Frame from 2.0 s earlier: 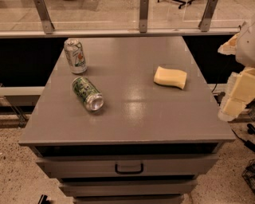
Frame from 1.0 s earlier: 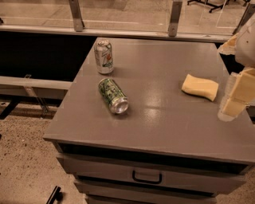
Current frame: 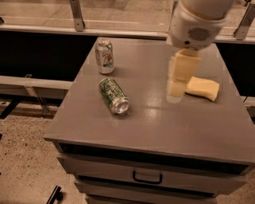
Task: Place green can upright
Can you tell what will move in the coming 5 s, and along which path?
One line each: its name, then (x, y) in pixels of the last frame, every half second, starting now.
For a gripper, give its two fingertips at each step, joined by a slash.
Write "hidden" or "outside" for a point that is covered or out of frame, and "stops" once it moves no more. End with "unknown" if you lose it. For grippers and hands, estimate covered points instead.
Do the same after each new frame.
green can: (114, 96) (114, 96) (114, 96) (114, 96) (114, 96) (114, 96) (114, 96) (114, 96) (114, 96) (112, 90) (106, 73)
robot gripper: (173, 100)/(167, 41) (142, 97)/(140, 41) (129, 95)/(129, 41) (118, 95)/(128, 48) (107, 98)/(128, 58) (96, 103)/(129, 70) (94, 104)/(127, 77) (96, 105)/(123, 83) (98, 105)/(119, 88) (98, 99)/(116, 82) (92, 83)/(109, 67)

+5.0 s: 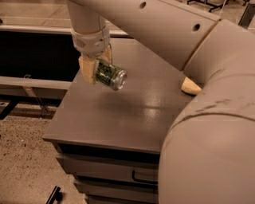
green can: (106, 73) (103, 77) (106, 89) (108, 94) (110, 99) (113, 99) (117, 88) (119, 84) stops
robot gripper: (92, 83)/(109, 67) (88, 85)/(104, 69) (86, 96)/(100, 78) (88, 100)/(101, 83) (91, 105)/(102, 88) (94, 104)/(103, 88) (97, 93)/(106, 76) (99, 87)/(108, 71) (101, 84)/(110, 69) stops

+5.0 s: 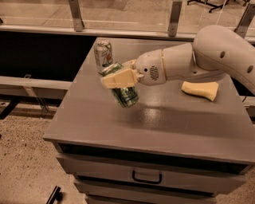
green can: (120, 85) (118, 80) (115, 76) (115, 77) (118, 80) (120, 84) (122, 88) (126, 92) (131, 94) (139, 96) (143, 97)
robot gripper: (102, 82)/(110, 68) (102, 76)/(109, 63) (99, 73)/(107, 60) (99, 74)/(107, 61) (101, 77)/(109, 64) (103, 81)/(111, 68) (107, 85)/(114, 71) (111, 89)/(119, 75) (116, 92)/(123, 78) (124, 94)/(132, 79) (130, 101)/(136, 78)

